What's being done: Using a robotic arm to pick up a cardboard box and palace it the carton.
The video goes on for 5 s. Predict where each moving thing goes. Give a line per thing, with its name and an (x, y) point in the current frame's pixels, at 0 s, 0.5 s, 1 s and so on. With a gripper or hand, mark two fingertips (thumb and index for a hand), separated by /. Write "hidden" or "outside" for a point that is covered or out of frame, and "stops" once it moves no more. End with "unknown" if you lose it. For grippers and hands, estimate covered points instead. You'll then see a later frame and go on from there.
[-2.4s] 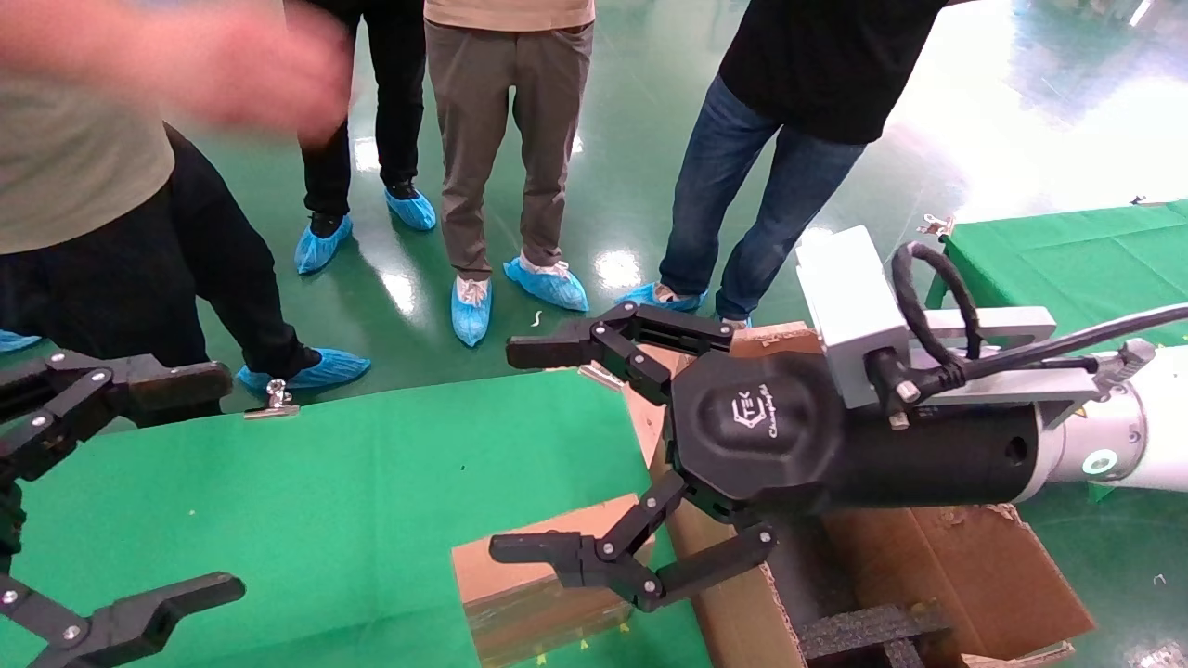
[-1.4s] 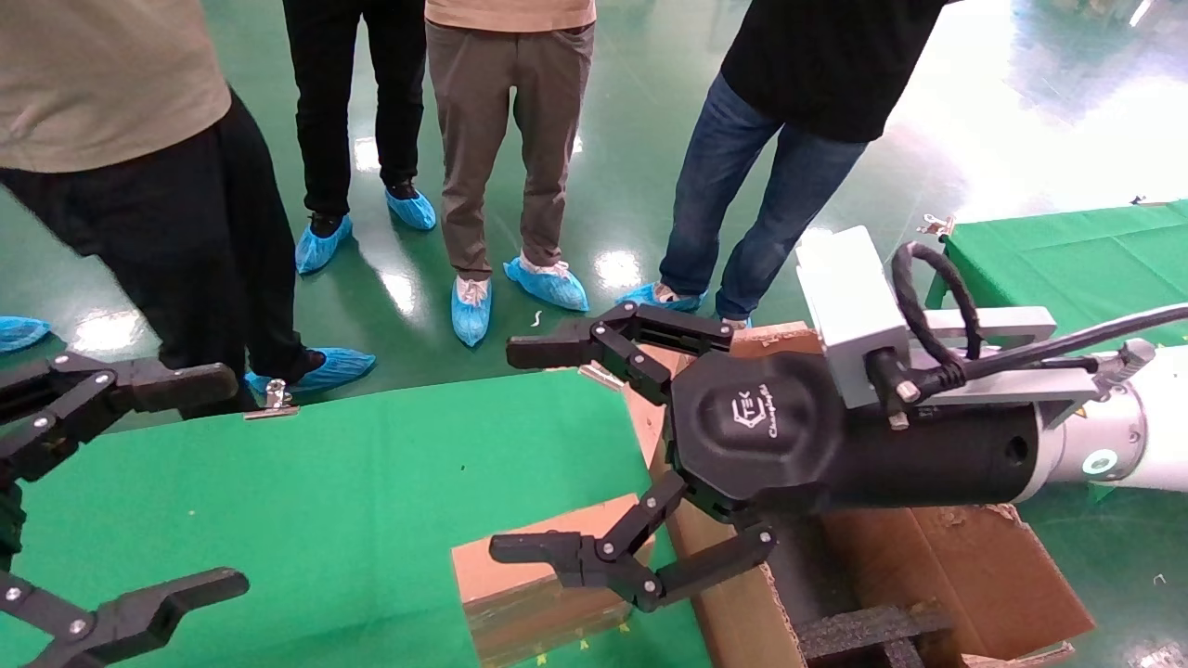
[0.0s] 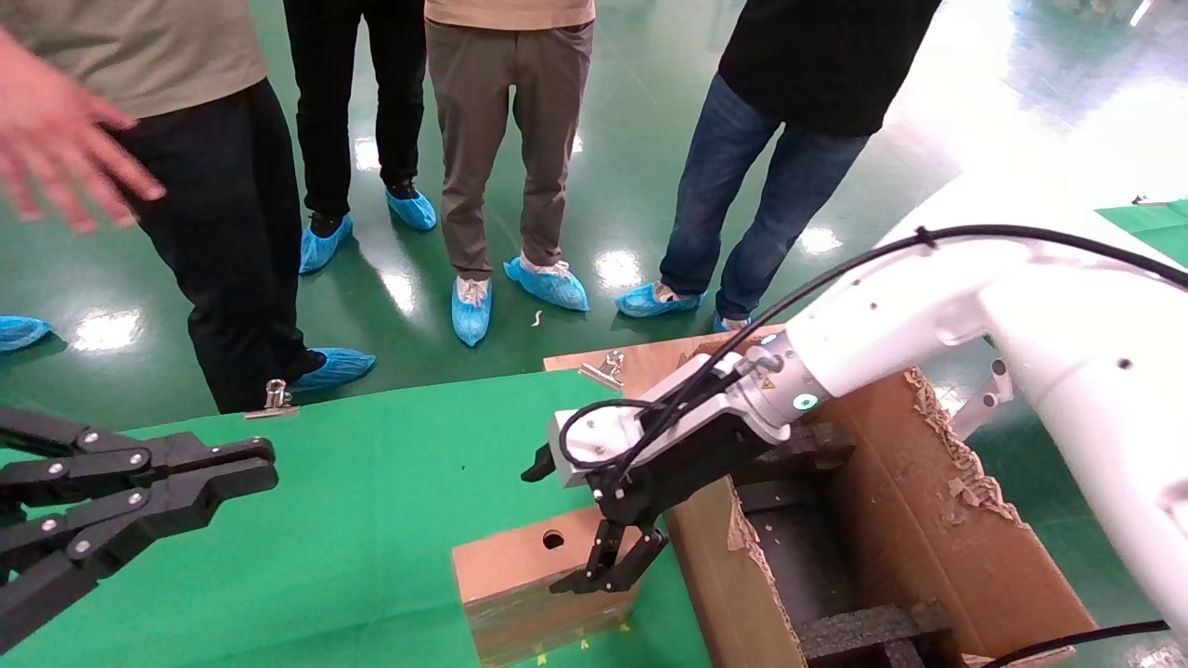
small brown cardboard box: (549, 581) (549, 581) (549, 581) (549, 578) (549, 578) (552, 477) (582, 350) (711, 325) (869, 376) (935, 431) (928, 430)
human hand: (136, 122)/(161, 193) (156, 95)/(192, 157) (123, 88)/(153, 153) (128, 90)/(159, 155) (202, 33)/(226, 66) (248, 4)/(251, 24) (299, 16)/(283, 43) (174, 109)/(183, 137) (39, 190)/(39, 233) (105, 168)/(70, 233) (156, 143)/(161, 208)
robot's left gripper: (138, 504)/(136, 480) (138, 497)/(137, 487) (138, 503)/(136, 482) (132, 535)/(126, 455) (108, 583)/(101, 426) (91, 607)/(84, 415) stops
robot's right gripper: (562, 579)/(535, 493) (581, 584)/(542, 507) (583, 582)/(544, 508) (574, 579)/(543, 519) (562, 566)/(547, 536) (555, 466)/(547, 445) (587, 310)/(580, 288) (707, 293)/(703, 270) (888, 356)/(887, 334) (939, 414)/(939, 393) (926, 406)/(928, 387)

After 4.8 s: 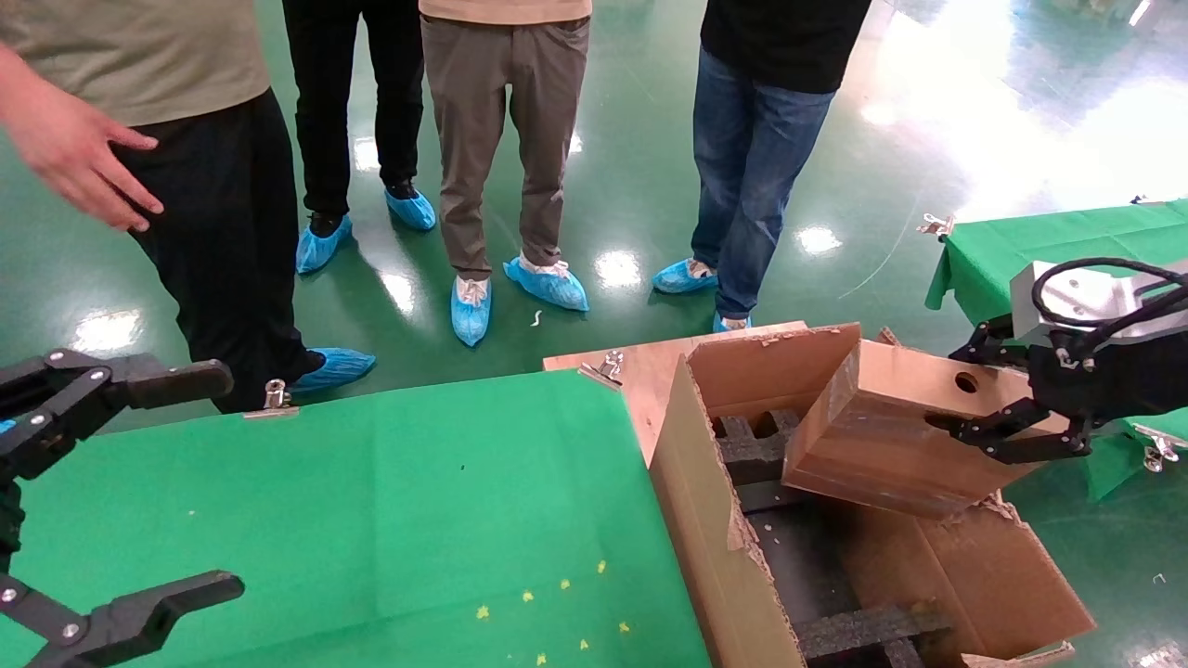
small brown cardboard box: (923, 429) (935, 433) (947, 437) (960, 442) (952, 457) (944, 472) (931, 487) (913, 501) (898, 515) (890, 526) (885, 533)
human hand: (156, 143)/(161, 208) outside outside outside outside outside (80, 257)/(107, 312) outside outside outside outside
robot's right gripper: (932, 414)/(932, 394) (923, 398)/(931, 383) (950, 411)/(965, 402) (957, 411)/(972, 404) (951, 421)/(968, 416) (949, 441)/(965, 437) (933, 457)/(949, 453) (913, 474)/(927, 470) (895, 494)/(908, 490) (885, 514)/(897, 510) (880, 523)/(889, 520)

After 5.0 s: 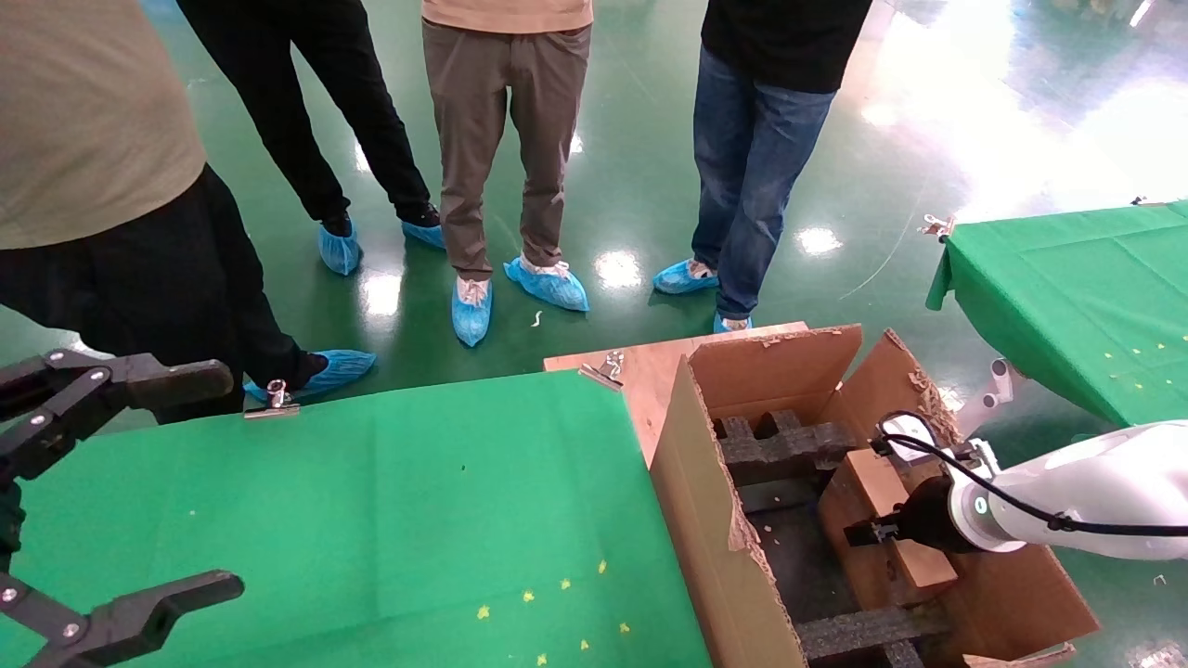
small brown cardboard box: (885, 533) (885, 533) (878, 534) (858, 542) stops
robot's right gripper: (880, 523)/(889, 520) (877, 523)/(891, 518) (870, 511)/(902, 499) (853, 443)/(906, 427) (791, 309)/(854, 291) (742, 256)/(805, 241) (721, 277)/(782, 258) (638, 343)/(690, 307) (558, 412)/(598, 351) (501, 480)/(525, 377) (499, 538)/(505, 380)

